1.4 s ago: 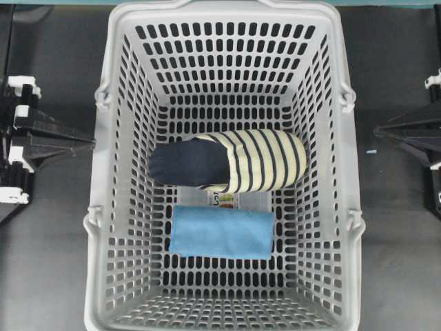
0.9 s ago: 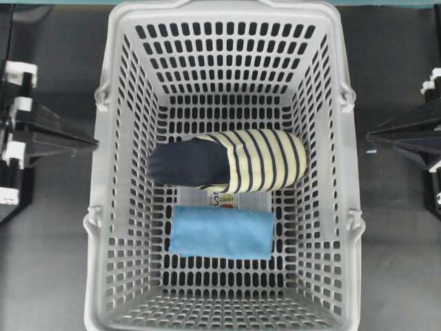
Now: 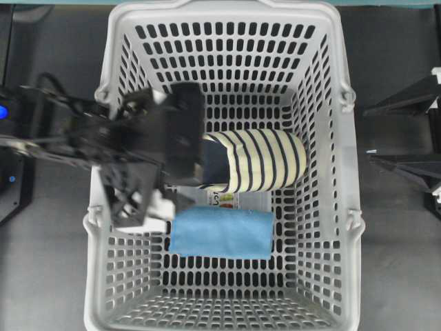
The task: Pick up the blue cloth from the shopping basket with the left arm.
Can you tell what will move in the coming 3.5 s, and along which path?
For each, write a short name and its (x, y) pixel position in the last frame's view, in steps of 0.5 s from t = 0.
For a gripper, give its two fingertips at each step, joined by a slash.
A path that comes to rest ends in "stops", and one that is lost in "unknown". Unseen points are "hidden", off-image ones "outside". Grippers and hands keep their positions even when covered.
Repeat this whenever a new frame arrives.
blue cloth: (222, 232) (222, 232) (222, 232) (221, 234) (217, 233) (212, 226) stops
robot's left gripper: (219, 156)/(216, 208) (249, 188)/(244, 242) (249, 211)/(243, 261) (243, 216)/(237, 258) (247, 230)/(246, 242) (247, 212)/(245, 228) (249, 209)/(248, 224) (248, 209)/(246, 224)

